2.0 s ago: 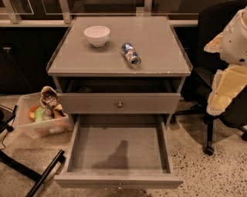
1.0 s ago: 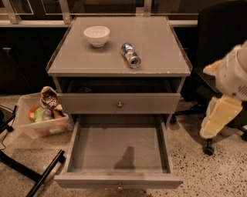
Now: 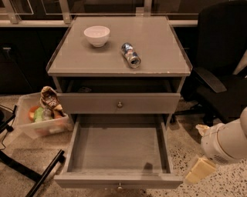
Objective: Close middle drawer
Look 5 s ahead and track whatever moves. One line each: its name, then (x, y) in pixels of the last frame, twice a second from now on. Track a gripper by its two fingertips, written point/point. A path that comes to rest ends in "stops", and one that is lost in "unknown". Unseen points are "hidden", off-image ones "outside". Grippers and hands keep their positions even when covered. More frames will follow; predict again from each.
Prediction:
robot gripper: (196, 127)/(186, 182) (190, 136)/(180, 184) (183, 147)/(177, 190) (177, 159)/(172, 183) (174, 168)/(174, 174) (174, 169)/(174, 173) outside outside outside outside outside

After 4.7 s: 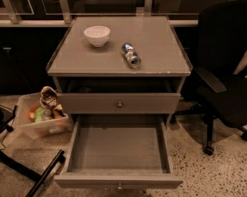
gray wooden drawer with metal knob: (119, 153) (119, 153) (119, 153) (119, 153) (119, 152) (120, 145) (120, 143) (120, 142) (120, 139) (120, 135) (120, 130)
robot gripper: outside (147, 195)/(146, 195) (141, 192)/(140, 194) (134, 187)/(131, 191) (128, 182)/(120, 193) (133, 171)/(120, 195) (135, 167)/(119, 195) (131, 167)/(119, 187) (128, 163)/(123, 171) (128, 156)/(126, 160) (129, 149)/(127, 151)

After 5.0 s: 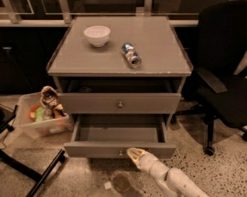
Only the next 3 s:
gray wooden drawer with metal knob: (120, 130) (120, 126) (120, 123) (120, 120) (120, 117) stops
robot gripper: (129, 149)/(127, 151) (131, 144)/(124, 152) (135, 139)/(123, 153) (141, 136)/(123, 154) (147, 132)/(123, 155) (147, 129)/(123, 152) (147, 127)/(122, 149)

